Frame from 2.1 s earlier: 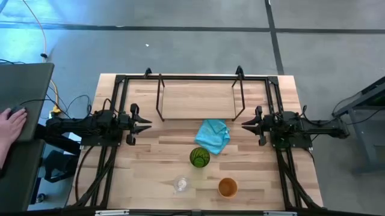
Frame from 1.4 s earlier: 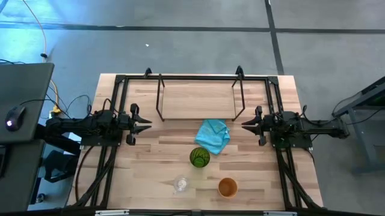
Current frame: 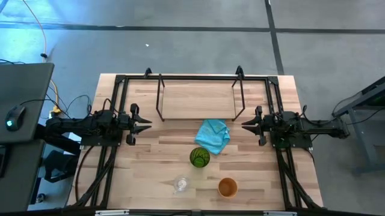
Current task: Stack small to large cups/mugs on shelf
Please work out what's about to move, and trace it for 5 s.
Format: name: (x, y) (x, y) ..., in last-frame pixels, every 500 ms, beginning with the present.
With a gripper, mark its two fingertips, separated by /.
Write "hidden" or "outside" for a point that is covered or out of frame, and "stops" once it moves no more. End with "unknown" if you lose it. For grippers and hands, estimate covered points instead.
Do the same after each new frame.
robot's left gripper: (152, 123)/(152, 126) (152, 123)/(152, 126) (152, 119)/(152, 123) (147, 118)/(146, 120) (148, 119)/(146, 121) (150, 124)/(148, 126) (148, 126)/(147, 128) (149, 125)/(147, 127) (149, 131)/(148, 133) stops
robot's right gripper: (241, 126)/(241, 124) (241, 126)/(241, 124) (242, 122)/(242, 120) (247, 117)/(246, 116) (247, 117)/(246, 116) (245, 117)/(244, 116) (252, 113)/(251, 111) (230, 124)/(230, 122) (215, 136)/(215, 134) (206, 148)/(208, 143) (202, 154)/(204, 148)

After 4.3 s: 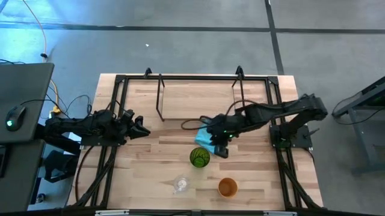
green textured glass cup: (200, 157) (200, 157) (200, 157) (200, 157) (199, 157) (199, 151) (203, 131) (206, 113) (208, 101) (209, 94) (211, 88)
robot's right gripper: (210, 145)/(210, 141) (204, 154)/(205, 148) (201, 151)/(203, 145) (199, 151)/(201, 145) (199, 149)/(200, 145) (200, 145)/(200, 145) (205, 125)/(205, 124) (211, 105)/(211, 105) (213, 91)/(213, 91) (212, 84)/(212, 84) (216, 79)/(216, 79)

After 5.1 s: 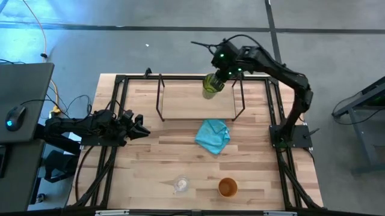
green textured glass cup: (211, 86) (215, 89) (220, 89) (223, 91) (224, 93) stops
robot's right gripper: (216, 77)/(216, 77) (219, 80)/(219, 80) (226, 80)/(226, 80) (229, 82)/(229, 82) (228, 83)/(228, 83) (229, 83)/(229, 83) (230, 83)/(230, 83) (226, 84)/(226, 84) (226, 86)/(227, 85) (224, 87)/(227, 84) (228, 84)/(231, 82)

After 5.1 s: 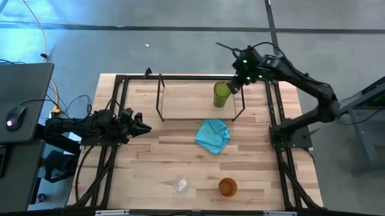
robot's left gripper: (151, 129)/(150, 131) (149, 133)/(147, 134) (147, 139)/(145, 140) (156, 140)/(154, 143) (177, 140)/(175, 144) (190, 145)/(189, 149) (205, 157)/(204, 161) (219, 164)/(219, 168) (221, 171)/(221, 175) (223, 175)/(223, 178) (226, 179)/(226, 182)
robot's right gripper: (230, 83)/(233, 80) (243, 109)/(245, 105) (247, 128)/(248, 124) (237, 125)/(237, 120) (229, 123)/(227, 116) (250, 109)/(248, 102) (263, 93)/(263, 86) (273, 85)/(274, 78) (286, 78)/(287, 71) (285, 79)/(286, 73) (283, 81)/(284, 75)

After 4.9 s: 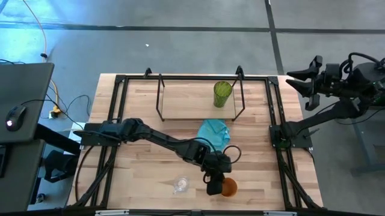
orange plastic cup: (227, 187) (227, 187) (227, 187) (227, 187) (227, 187) (227, 187) (227, 187) (227, 191) (227, 201) (225, 202) (223, 201)
robot's left gripper: (225, 179)/(225, 182) (227, 178)/(227, 181) (227, 176)/(227, 180) (227, 177)/(227, 181) (232, 176)/(232, 179) (220, 171)/(220, 175) (225, 176)/(224, 179) (228, 179)/(228, 182) (228, 179)/(227, 182) (228, 173)/(228, 177) (214, 181)/(213, 184)
robot's right gripper: (284, 80)/(285, 74) (283, 82)/(284, 76) (283, 83)/(284, 77) (282, 86)/(283, 80) (282, 119)/(280, 115) (274, 136)/(272, 132) (267, 136)/(266, 131) (265, 133)/(263, 128) stops

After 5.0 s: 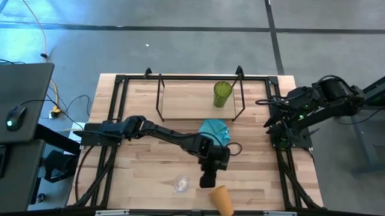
orange plastic cup: (223, 201) (225, 200) (228, 199) (237, 199) (251, 197) (263, 197) stops
robot's left gripper: (214, 181)/(213, 184) (218, 187)/(218, 189) (221, 187)/(221, 190) (226, 189)/(226, 191) (231, 180)/(231, 182) (226, 177)/(226, 179) (231, 178)/(231, 180) (233, 175)/(233, 178) (219, 172)/(219, 174) (206, 166)/(206, 168) (206, 156)/(205, 159)
robot's right gripper: (267, 133)/(264, 128) (266, 133)/(264, 128) (267, 134)/(265, 129) (267, 134)/(265, 128) (274, 137)/(273, 132) (276, 138)/(275, 134) (276, 137)/(275, 133) (279, 144)/(279, 140) (281, 164)/(281, 160) (274, 176)/(274, 172) (273, 181)/(273, 177)

